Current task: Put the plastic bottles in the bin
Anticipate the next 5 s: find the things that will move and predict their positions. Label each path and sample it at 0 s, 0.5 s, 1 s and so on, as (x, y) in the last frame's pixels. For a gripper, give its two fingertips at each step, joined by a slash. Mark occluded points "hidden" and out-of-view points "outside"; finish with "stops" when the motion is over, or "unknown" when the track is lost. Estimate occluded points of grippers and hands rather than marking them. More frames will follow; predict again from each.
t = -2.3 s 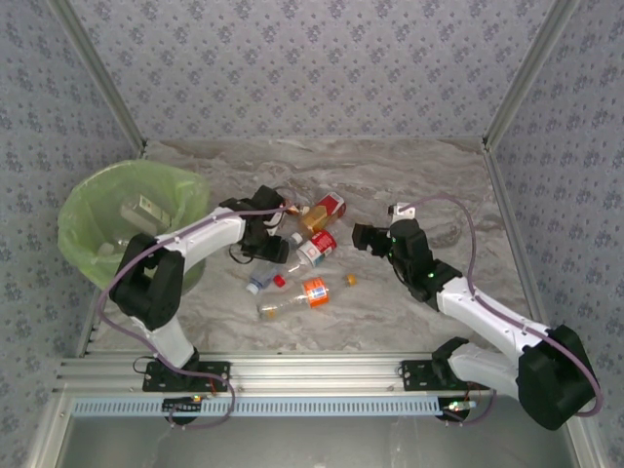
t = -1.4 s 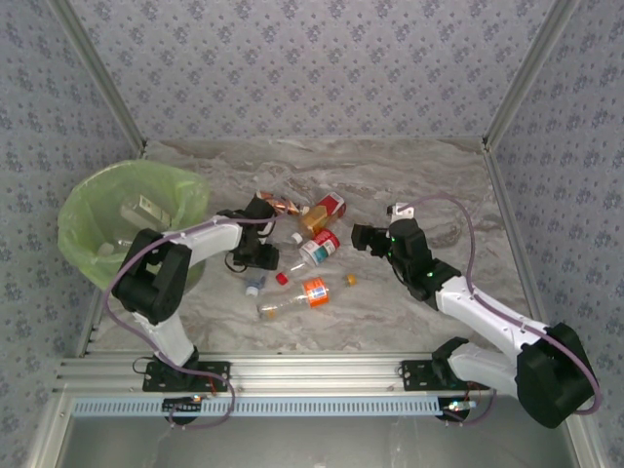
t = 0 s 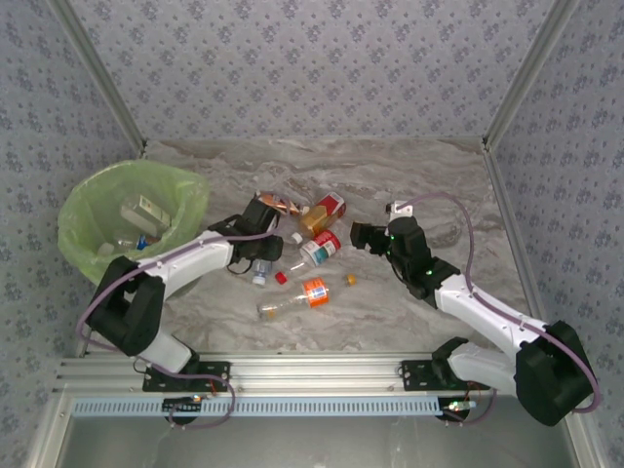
clear bottle with white cap: (265, 252) (262, 231) (249, 207) (229, 183) (186, 160) (135, 157) (125, 186) (134, 206) hidden hidden hidden
robot's left gripper: (262, 245)/(275, 248) (263, 227)/(276, 228) (250, 203)/(264, 203) (238, 172)/(253, 172) (187, 151)/(204, 149) (119, 150)/(136, 143) (105, 183)/(119, 172) (102, 203)/(112, 190) (107, 203)/(124, 183) (106, 195)/(132, 165) (133, 180)/(161, 156)
robot's right gripper: (358, 224)/(390, 226) (343, 226)/(373, 219) (332, 229)/(361, 213) (330, 226)/(358, 209) (328, 227)/(356, 210) (326, 224)/(354, 208) (325, 226)/(353, 210) (322, 227)/(350, 210) (322, 230)/(350, 213) (326, 228)/(356, 213) (337, 221)/(371, 215)

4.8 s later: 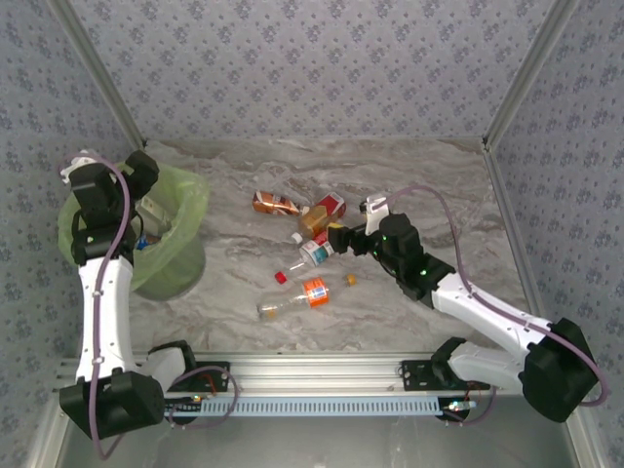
tea bottle with red and gold label: (321, 215) (321, 215) (321, 215) (321, 215) (319, 212) (326, 209) (341, 209) (355, 209) (364, 208) stops
brown coffee bottle: (279, 205) (279, 205) (279, 205) (279, 205) (278, 204) (278, 204) (279, 205) (279, 205) (279, 204) (283, 201) (289, 191)
bin with green liner: (136, 228) (136, 228) (136, 228) (136, 228) (136, 228) (136, 228) (136, 228) (146, 225) (178, 215) (228, 203) (216, 205)
robot's left gripper: (114, 187)/(140, 159) (158, 165)/(190, 146) (165, 167)/(197, 150) (170, 175)/(202, 159) (174, 180)/(205, 165) (175, 185)/(207, 172) (176, 188)/(208, 174) (182, 188)/(214, 174) (224, 181)/(257, 176) (270, 188)/(303, 192) (254, 185)/(289, 186)
robot's right gripper: (332, 225)/(364, 214) (348, 216)/(383, 216) (360, 215)/(393, 224) (338, 205)/(369, 215) (327, 199)/(352, 211) (320, 196)/(345, 208) (332, 195)/(351, 204) (351, 186)/(369, 195) (358, 184)/(374, 192) stops

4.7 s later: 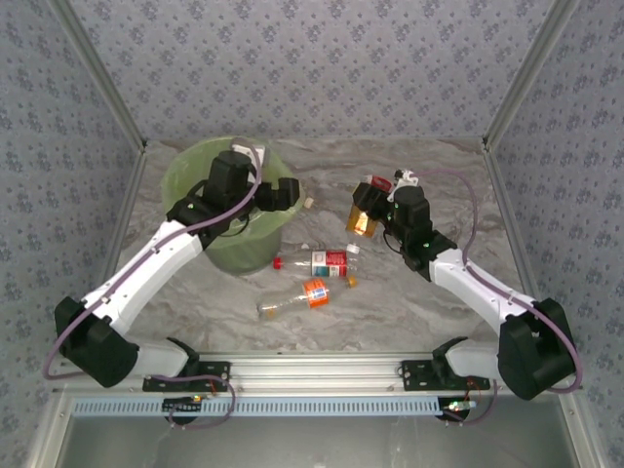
tea bottle with red and gold label: (368, 211) (362, 213) (356, 214) (352, 213) (353, 210) (351, 201) (348, 195) (347, 193) (336, 187) (308, 171) (266, 166)
brown coffee bottle: (285, 196) (292, 187) (298, 178) (290, 186) (285, 194) hidden hidden (280, 203) hidden (279, 208) (279, 207)
bin with green liner: (231, 203) (207, 206) (182, 210) (171, 214) stops
robot's left gripper: (258, 183)/(293, 185) (250, 186)/(286, 188) (199, 191)/(235, 180) (189, 196)/(224, 183) (223, 170)/(261, 173) (308, 194)/(336, 211) (333, 202)/(356, 216) (343, 203)/(359, 216) (330, 195)/(347, 204) (310, 188)/(328, 196) (258, 165)/(283, 170)
robot's right gripper: (359, 186)/(375, 193) (356, 190)/(372, 196) (347, 192)/(363, 198) (342, 190)/(358, 195) (343, 187)/(359, 193) (348, 171)/(361, 178) (343, 168)/(355, 175) (341, 166)/(355, 174) (347, 165)/(366, 175) (357, 165)/(381, 176) (362, 172)/(388, 185)

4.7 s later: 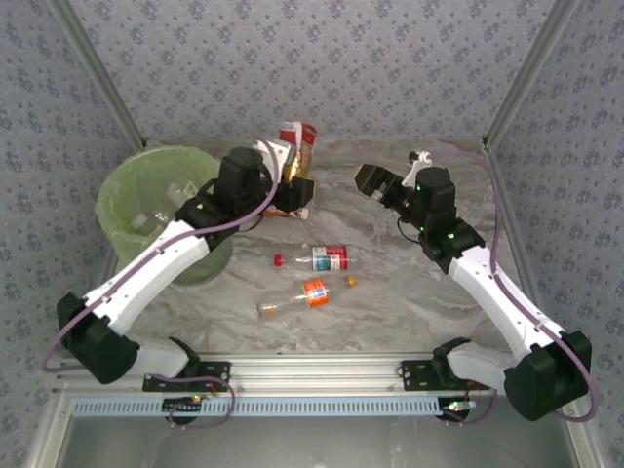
tea bottle with red and gold label: (294, 163) (247, 169) (199, 175) (163, 180) (173, 195) (179, 216) stops
robot's left gripper: (289, 174)/(311, 182) (229, 160)/(256, 162) (154, 177)/(181, 169) (164, 197)/(187, 186) (168, 201)/(199, 185) (169, 195)/(203, 178) (193, 179)/(226, 170) (256, 163)/(291, 169) (278, 185)/(314, 181) (277, 207)/(307, 191) (263, 208)/(287, 187)
robot's right gripper: (361, 170)/(386, 182) (362, 172)/(388, 185) (361, 174)/(387, 187) (356, 175)/(382, 188) (356, 175)/(382, 188) (356, 176)/(382, 189) (357, 178)/(383, 191) (361, 180)/(388, 192) (370, 185)/(399, 198) (377, 186)/(406, 199) (386, 189)/(416, 201)

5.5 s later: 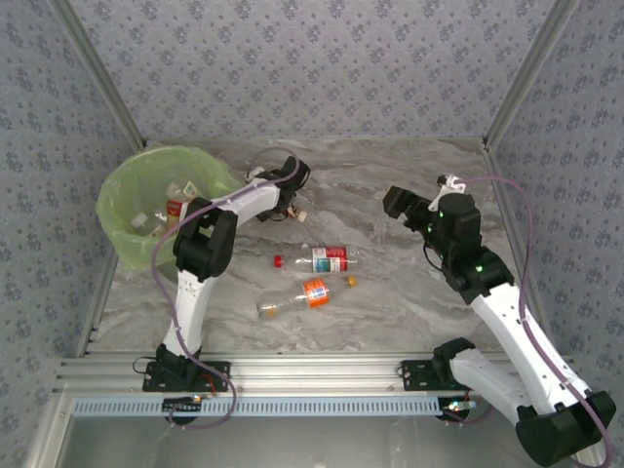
brown coffee bottle: (280, 203) (287, 196) (293, 193) (299, 190) (276, 183) (235, 175) (194, 175) (181, 186) (197, 203) stops
robot's left gripper: (260, 210)/(277, 194) (275, 197)/(290, 188) (291, 190)/(306, 185) (294, 172)/(311, 169) (280, 163)/(298, 164) (216, 157)/(237, 155) (148, 154)/(171, 146) (166, 178)/(189, 168) (173, 179)/(205, 166) (188, 175)/(220, 167) (194, 176)/(228, 172)
robot's right gripper: (393, 190)/(424, 203) (396, 193)/(427, 206) (392, 199)/(423, 210) (382, 197)/(412, 206) (364, 200)/(395, 204) (350, 202)/(382, 201) (347, 201)/(380, 199) (348, 200)/(382, 198) (346, 201)/(380, 200) (339, 220)/(371, 210) (343, 240)/(367, 225)

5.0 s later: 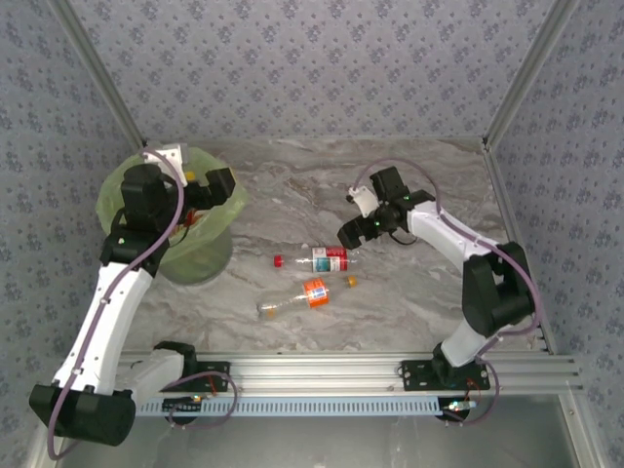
water bottle with red cap: (317, 259) (317, 259) (320, 247) (325, 233) (329, 226) (333, 220) (343, 207) (343, 198) (323, 196) (313, 196) (311, 197)
bin with green liner: (171, 214) (171, 214) (171, 214) (171, 214) (171, 214) (171, 213) (176, 212) (181, 211) (187, 210) stops
robot's left gripper: (194, 175)/(228, 171) (193, 179)/(227, 175) (196, 180)/(229, 176) (198, 182)/(231, 176) (193, 182)/(226, 174) (193, 181)/(226, 172) (197, 181)/(229, 172) (242, 170)/(277, 171) (268, 161)/(299, 162) (286, 157)/(303, 157) (293, 157)/(301, 157)
robot's right gripper: (343, 239)/(367, 224) (335, 253)/(353, 234) (325, 261)/(340, 239) (334, 249)/(352, 230) (340, 244)/(355, 229) (345, 239)/(359, 227) (352, 241)/(368, 232) (351, 216)/(368, 209) (328, 215)/(343, 206) (312, 222)/(326, 210) (311, 224)/(326, 212)

